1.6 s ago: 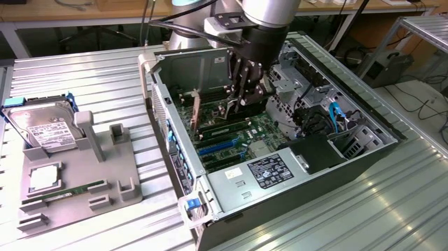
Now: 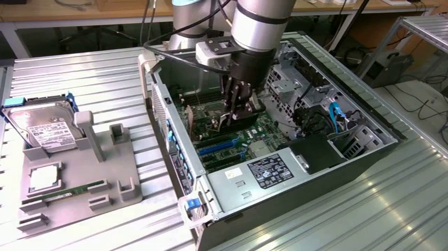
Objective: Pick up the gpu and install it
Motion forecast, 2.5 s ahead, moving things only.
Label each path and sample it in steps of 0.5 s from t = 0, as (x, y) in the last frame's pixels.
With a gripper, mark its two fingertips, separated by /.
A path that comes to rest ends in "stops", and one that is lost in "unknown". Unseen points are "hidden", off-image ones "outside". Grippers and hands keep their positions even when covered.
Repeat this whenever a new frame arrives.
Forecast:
graphics card with metal bracket: (225, 123) (223, 126) (222, 129) (220, 132) (220, 134) (219, 136)
gripper: (229, 118)/(232, 123) (228, 121)/(231, 127) (227, 123)/(230, 129) (227, 125)/(230, 131) (227, 127)/(230, 133) (225, 129)/(229, 135)

